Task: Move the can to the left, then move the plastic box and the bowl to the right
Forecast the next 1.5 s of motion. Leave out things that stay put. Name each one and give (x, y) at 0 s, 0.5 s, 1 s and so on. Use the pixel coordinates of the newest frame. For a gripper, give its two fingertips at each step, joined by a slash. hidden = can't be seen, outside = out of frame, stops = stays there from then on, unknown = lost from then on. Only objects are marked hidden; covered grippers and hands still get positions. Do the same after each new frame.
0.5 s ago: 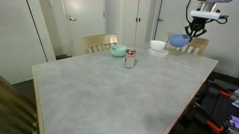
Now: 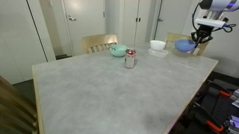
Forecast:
blue bowl: (185, 45) (189, 52) (188, 56) (187, 55)
gripper: (195, 48)/(195, 48) (199, 55)/(199, 55) (198, 60)/(197, 59) (198, 59)/(194, 58)

